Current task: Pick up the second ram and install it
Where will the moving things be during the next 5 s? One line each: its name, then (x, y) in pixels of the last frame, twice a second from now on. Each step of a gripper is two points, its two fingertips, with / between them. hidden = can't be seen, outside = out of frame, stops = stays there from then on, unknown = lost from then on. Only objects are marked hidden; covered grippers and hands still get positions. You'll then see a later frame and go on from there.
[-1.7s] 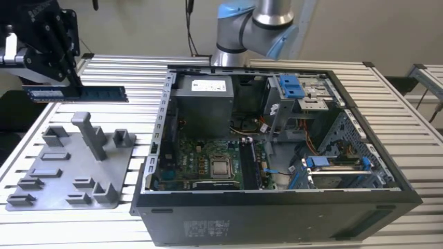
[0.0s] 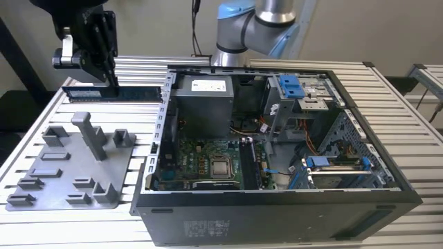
RAM stick: (113, 94) (124, 94) (135, 94) (146, 95) (156, 95) (165, 95) (176, 95) (187, 95) (198, 95) (211, 95) (227, 95)
gripper: (113, 95)/(113, 97) (125, 95)/(124, 97) (136, 95)/(135, 97) (146, 95)/(146, 96) (157, 95)/(157, 96) (167, 95)/(167, 96) (177, 94)/(177, 96) (187, 94)/(187, 96) (197, 94)/(197, 96) (211, 94)/(211, 96) (226, 94)/(227, 96)

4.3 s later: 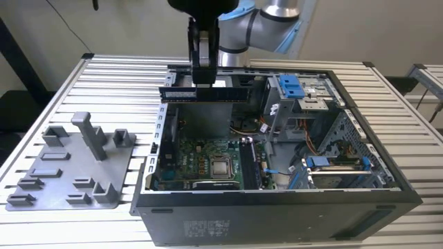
RAM stick: (205, 95) (220, 95) (236, 95) (251, 95) (266, 95) (278, 95) (287, 95) (292, 95) (291, 95) (290, 90) (288, 86)
gripper: (205, 94)/(205, 96) (220, 94)/(221, 96) (235, 94)/(236, 95) (250, 94)/(251, 95) (265, 94)/(266, 95) (279, 93)/(280, 95) (289, 93)/(290, 95) (290, 93)/(290, 95) (289, 92)/(290, 94) (287, 87)/(288, 89) (284, 80)/(285, 82)

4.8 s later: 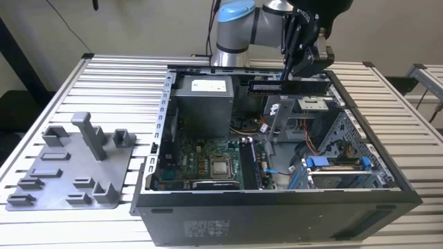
RAM stick: (289, 88) (287, 83) (285, 78) (283, 73) (281, 68) stops
gripper: (285, 83)/(286, 85) (282, 76)/(283, 78) (279, 70)/(280, 71) (277, 65)/(278, 66) stops

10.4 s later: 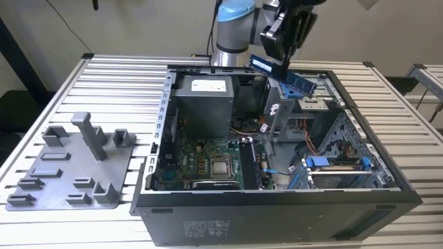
RAM stick: (282, 75) (281, 76) (281, 77) (281, 77) (280, 78) (280, 79) (279, 80) (279, 81) stops

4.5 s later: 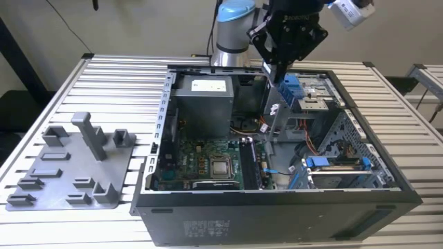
RAM stick: (278, 82) (277, 83) (277, 84) (276, 85) (276, 86) (273, 90) (270, 94) (268, 100) (266, 105) (265, 110) (264, 115)
gripper: (277, 79)/(275, 79) (277, 79)/(275, 79) (277, 80)/(275, 80) (276, 81)/(274, 81) (276, 82)/(274, 82) (273, 84)/(271, 84) (268, 87)/(266, 87) (267, 91)/(265, 91) (266, 95)/(264, 95) (265, 98)/(263, 98) (264, 102)/(262, 102)

